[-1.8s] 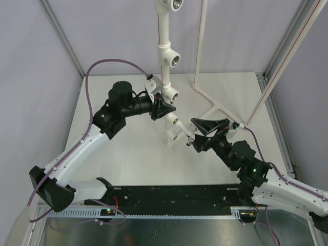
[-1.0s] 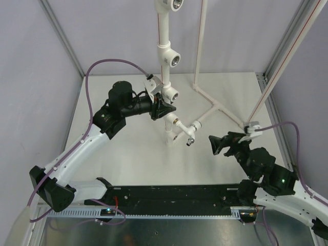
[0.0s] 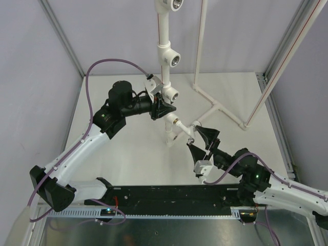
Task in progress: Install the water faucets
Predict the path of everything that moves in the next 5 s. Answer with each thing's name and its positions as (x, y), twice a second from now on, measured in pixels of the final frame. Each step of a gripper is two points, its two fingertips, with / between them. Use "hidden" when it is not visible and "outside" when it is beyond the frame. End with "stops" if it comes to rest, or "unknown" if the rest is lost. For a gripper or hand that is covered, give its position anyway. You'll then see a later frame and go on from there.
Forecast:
robot's right gripper: (188, 144)/(195, 127) (183, 136)/(186, 126) (185, 131)/(187, 127) (184, 129)/(186, 129) (186, 123)/(181, 131) (209, 135)/(205, 144) (209, 138)/(228, 128) (194, 143)/(204, 125) (178, 139)/(181, 128) (183, 130)/(187, 126) (183, 125)/(182, 127)

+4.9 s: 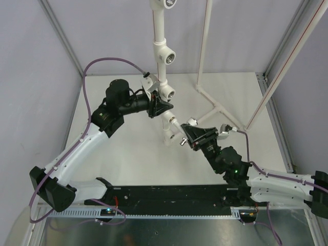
robot's right gripper: (182, 125)/(182, 127) (196, 129)/(192, 137) (204, 142)/(214, 140) (197, 142)/(208, 125) (182, 138)/(184, 130) (182, 132)/(186, 129) (182, 126)/(181, 128) (212, 135)/(204, 140) (200, 138)/(220, 128) (189, 143)/(200, 126) (177, 136)/(179, 131)

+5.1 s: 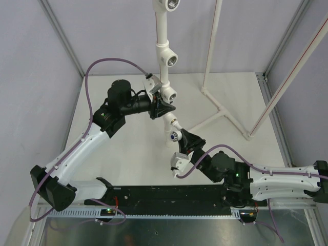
white faucet with chrome knob: (182, 133) (189, 131) (188, 132) (188, 132) (188, 132) (188, 133) (188, 133) (191, 133) (195, 133) stops
robot's left gripper: (174, 104)/(176, 108) (176, 105)/(178, 109) (176, 106)/(178, 110) (176, 106)/(178, 110) (176, 105)/(178, 110) (176, 105)/(178, 110) (176, 105)/(178, 109) (180, 109)/(182, 113) stops
robot's right gripper: (179, 134)/(181, 130) (186, 132)/(189, 131) (196, 133)/(192, 140) (210, 137)/(223, 134) (200, 144)/(209, 128) (186, 142)/(188, 129) (184, 134)/(186, 130) (194, 131)/(196, 129) (204, 129)/(201, 130) (215, 132)/(230, 127) (218, 131)/(233, 119)

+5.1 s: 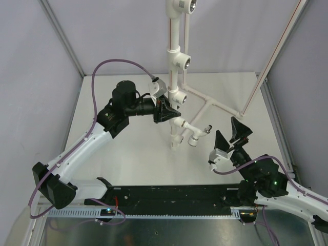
robot's right gripper: (216, 130)/(229, 118) (200, 136)/(203, 123) (194, 135)/(193, 127) (190, 139)/(196, 127) (197, 129)/(198, 129) (195, 128)/(195, 128) (196, 124)/(190, 137) (212, 130)/(226, 128) (208, 142)/(218, 124) (191, 140)/(194, 125) (191, 128)/(193, 124)

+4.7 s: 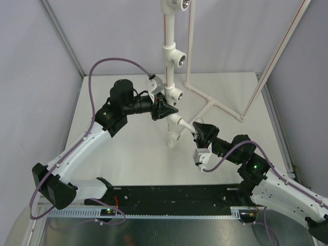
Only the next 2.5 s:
robot's left gripper: (177, 106)/(178, 110) (177, 106)/(179, 110) (174, 103)/(176, 107) (176, 104)/(178, 108) (175, 105)/(178, 111) (161, 108)/(171, 121)
robot's right gripper: (191, 130)/(193, 123) (188, 131)/(191, 127) (186, 126)/(184, 129) (230, 127)/(220, 131) (212, 131)/(229, 128) (219, 137)/(238, 132)

